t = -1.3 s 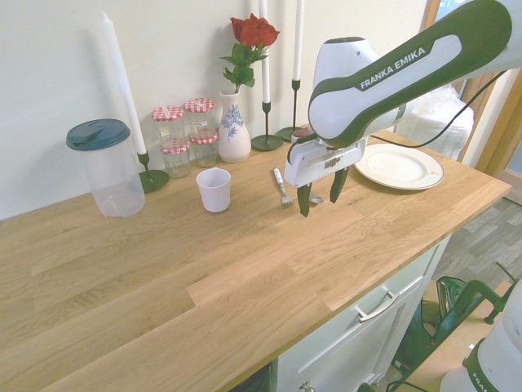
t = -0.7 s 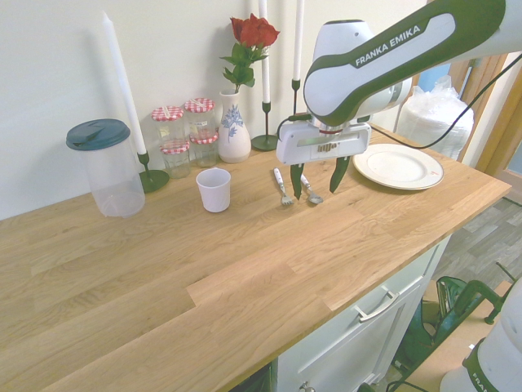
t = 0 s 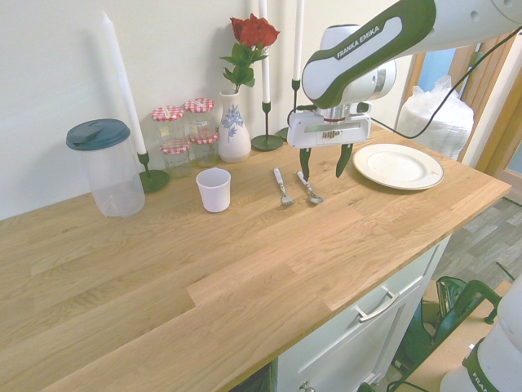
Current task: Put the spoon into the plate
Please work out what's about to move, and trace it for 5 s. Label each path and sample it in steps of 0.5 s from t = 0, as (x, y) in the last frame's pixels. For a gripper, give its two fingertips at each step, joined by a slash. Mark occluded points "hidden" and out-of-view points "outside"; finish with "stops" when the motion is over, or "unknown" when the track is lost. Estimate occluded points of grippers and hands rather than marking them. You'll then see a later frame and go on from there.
white-handled spoon: (309, 188) (309, 188) (309, 188) (309, 188) (309, 188) (309, 188) (310, 189) (310, 189) (313, 181) (330, 161) (379, 156)
robot gripper: (307, 181)/(338, 178) (301, 179)/(332, 175) (294, 181)/(324, 178) (293, 184)/(324, 182) (294, 185)/(323, 184) (299, 184)/(318, 184) (301, 184)/(311, 184) (302, 184)/(308, 183) (304, 175)/(311, 174) (322, 155)/(327, 154) (371, 147)/(376, 146)

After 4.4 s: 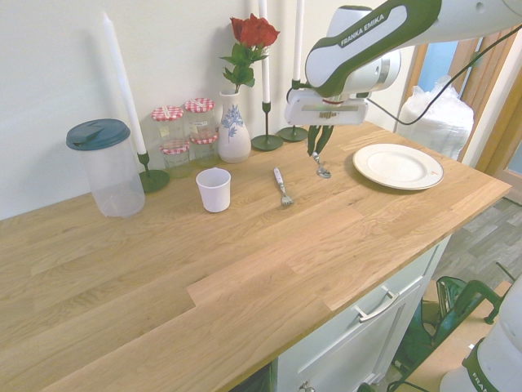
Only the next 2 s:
white-handled spoon: (319, 163) (373, 155) (389, 165) (393, 170) (392, 170)
robot gripper: (311, 157)/(316, 156) (365, 146)/(371, 145) (382, 155)/(388, 154) (385, 163)/(392, 163) (385, 163)/(392, 162)

